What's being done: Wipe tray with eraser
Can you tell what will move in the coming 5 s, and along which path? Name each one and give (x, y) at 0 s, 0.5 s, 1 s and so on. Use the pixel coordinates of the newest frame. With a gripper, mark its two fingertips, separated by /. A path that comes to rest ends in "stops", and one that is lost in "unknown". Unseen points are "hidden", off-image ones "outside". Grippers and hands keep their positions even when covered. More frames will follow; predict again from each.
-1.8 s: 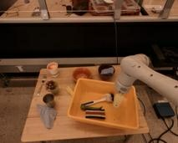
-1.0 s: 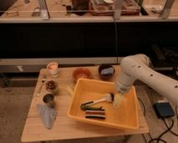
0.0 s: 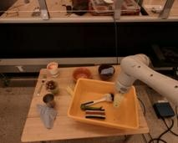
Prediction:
striped eraser: (95, 114) (95, 114) (95, 114) (95, 114) (95, 114) (95, 115) (95, 116) (94, 118) (93, 118) (95, 115) (102, 109)
orange plastic tray: (104, 104) (104, 104) (104, 104) (104, 104) (104, 104) (104, 105) (104, 107) (104, 108) stops
robot's right gripper: (114, 106)/(114, 88) (114, 106)/(114, 88) (109, 106)/(111, 85) (107, 107)/(108, 85) (102, 113)/(100, 92) (101, 119)/(98, 99) (98, 122)/(95, 102) (96, 124)/(93, 104) (94, 122)/(92, 108) (93, 115)/(93, 112) (100, 108)/(100, 104)

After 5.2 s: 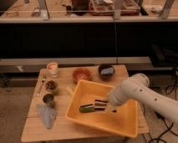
striped eraser: (105, 106) (105, 107) (105, 107) (100, 106) (95, 105) (96, 107) (104, 112) (111, 109) (110, 102) (99, 100) (94, 106)
robot's right gripper: (105, 105)/(105, 101) (105, 105)/(105, 101) (104, 105)/(104, 101) (100, 99)/(100, 95) (92, 100)/(91, 96) (94, 107)/(93, 103) (103, 111)/(102, 107) (111, 108)/(111, 104) (110, 101)/(111, 97) (98, 99)/(98, 96) (93, 104)/(92, 100)

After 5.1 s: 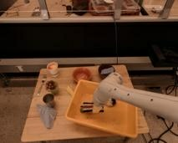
striped eraser: (93, 107) (100, 117) (108, 111) (108, 104) (101, 97) (95, 102) (92, 111) (101, 118) (111, 111) (111, 100) (103, 98)
robot's right gripper: (93, 106)/(92, 102) (99, 115)/(99, 111) (108, 114)/(107, 110) (111, 100)/(111, 97) (103, 95)/(103, 92) (90, 99)/(90, 95) (90, 110)/(90, 106) (100, 117)/(99, 113) (112, 111)/(112, 107) (112, 97)/(112, 93) (101, 94)/(101, 91)

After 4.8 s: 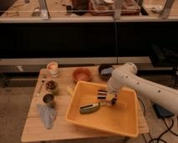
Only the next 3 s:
striped eraser: (107, 95) (98, 102) (95, 110) (109, 116) (114, 107) (107, 100) (101, 97)
robot's right gripper: (106, 94)/(106, 91) (92, 98)/(92, 94) (94, 109)/(94, 105) (109, 116)/(108, 112) (114, 106)/(114, 103) (108, 96)/(108, 92) (96, 98)/(96, 94)

